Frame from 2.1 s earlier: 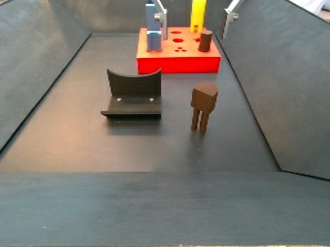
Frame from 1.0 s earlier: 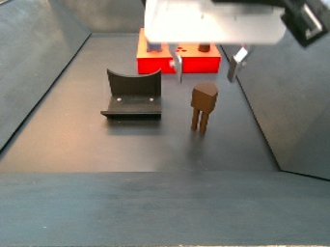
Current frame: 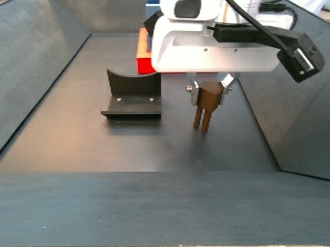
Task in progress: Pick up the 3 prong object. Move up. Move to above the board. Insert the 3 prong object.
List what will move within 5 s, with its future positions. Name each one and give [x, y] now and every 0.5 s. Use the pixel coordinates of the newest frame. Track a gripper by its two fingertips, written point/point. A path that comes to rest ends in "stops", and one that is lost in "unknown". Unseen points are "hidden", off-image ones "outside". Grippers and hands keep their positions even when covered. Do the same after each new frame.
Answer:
brown three-prong object: [208, 103] [208, 103] [210, 97] [213, 75] [213, 45] [215, 18] [217, 0] hidden hidden hidden hidden
gripper: [197, 103]/[216, 103] [197, 102]/[215, 102] [198, 98]/[217, 97] [200, 75]/[220, 75] [199, 46]/[221, 47] [202, 8]/[226, 10] outside outside outside outside outside

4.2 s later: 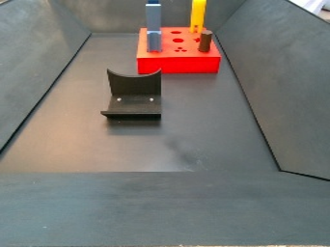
brown three-prong object: hidden hidden hidden hidden [188, 6] [188, 12] [187, 18] [186, 27] [182, 27] stops
gripper: outside outside outside outside [181, 0]/outside [181, 6]/[193, 4] [180, 22]/[191, 19] [179, 26]/[190, 23] [177, 27]/[187, 24] [172, 28]/[182, 25] [178, 29]/[186, 25]

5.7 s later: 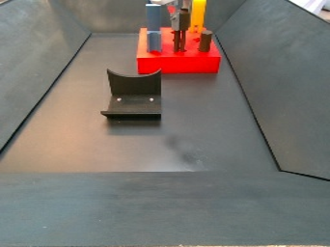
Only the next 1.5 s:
brown three-prong object: [181, 28] [182, 27] [183, 28] [188, 27]

